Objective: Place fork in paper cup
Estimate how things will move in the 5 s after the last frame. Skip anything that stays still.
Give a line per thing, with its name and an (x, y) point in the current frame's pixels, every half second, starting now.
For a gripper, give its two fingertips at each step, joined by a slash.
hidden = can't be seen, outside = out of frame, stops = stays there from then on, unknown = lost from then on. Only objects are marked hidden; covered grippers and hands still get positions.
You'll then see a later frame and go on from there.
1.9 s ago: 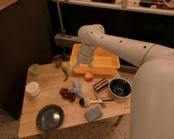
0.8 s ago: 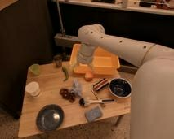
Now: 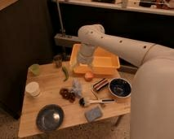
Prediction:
robot's right gripper: (71, 70)/(90, 71) (71, 70)/(90, 71) (79, 69)/(97, 68) (83, 69)/(101, 69) (83, 70)/(101, 69) (87, 82)/(105, 81) (88, 88)/(105, 87) (88, 93)/(105, 92) (88, 94)/(105, 94) (91, 95)/(103, 94) (91, 95)/(103, 95)

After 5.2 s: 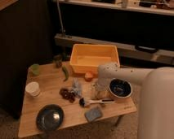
metal fork: (98, 98) (98, 98) (98, 98) (98, 98) (97, 98) (95, 98) (94, 96) (94, 94) (91, 89) (89, 84) (83, 79)
black and white dish brush: (95, 102) (95, 102) (95, 102) (95, 102) (95, 102) (94, 101) (93, 100) (93, 98) (95, 95) (97, 92) (96, 91)
robot's right gripper: (91, 95)/(102, 95) (90, 96)/(101, 96) (90, 97)/(102, 96) (90, 97)/(101, 96) (93, 97)/(99, 97) (92, 95)/(96, 95) (92, 94)/(96, 94) (92, 91)/(96, 91) (89, 88)/(94, 88) (86, 83)/(91, 83) (82, 78)/(86, 78)

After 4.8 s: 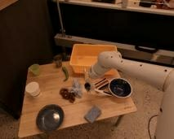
metal fork: (87, 81) (77, 76) (68, 72) (60, 68) (50, 67) (43, 67) (38, 70) (33, 71) (31, 70) (27, 72) (23, 74)
black and white dish brush: (98, 91) (94, 91) (91, 91) stops
robot's right gripper: (84, 80)/(88, 80) (74, 74)/(79, 74) (64, 71)/(69, 71) (57, 69)/(62, 69) (48, 68)/(53, 68) (39, 70)/(44, 69) (34, 72)/(39, 70) (31, 73)/(35, 71) (30, 73)/(34, 72) (27, 74)/(31, 73) (21, 76)/(24, 74)

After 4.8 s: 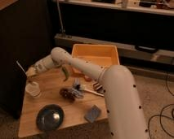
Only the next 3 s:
metal fork: (25, 73) (21, 75) (23, 76) (26, 75) (27, 74) (29, 83) (27, 88)
white paper cup: (33, 89) (33, 89) (33, 89) (33, 89) (33, 89) (31, 89) (27, 88)
robot's right gripper: (24, 75)/(27, 74) (20, 78)/(24, 76) (23, 79)/(26, 77) (26, 78)/(29, 75) (24, 80)/(34, 72) (23, 80)/(34, 72) (25, 80)/(36, 73)

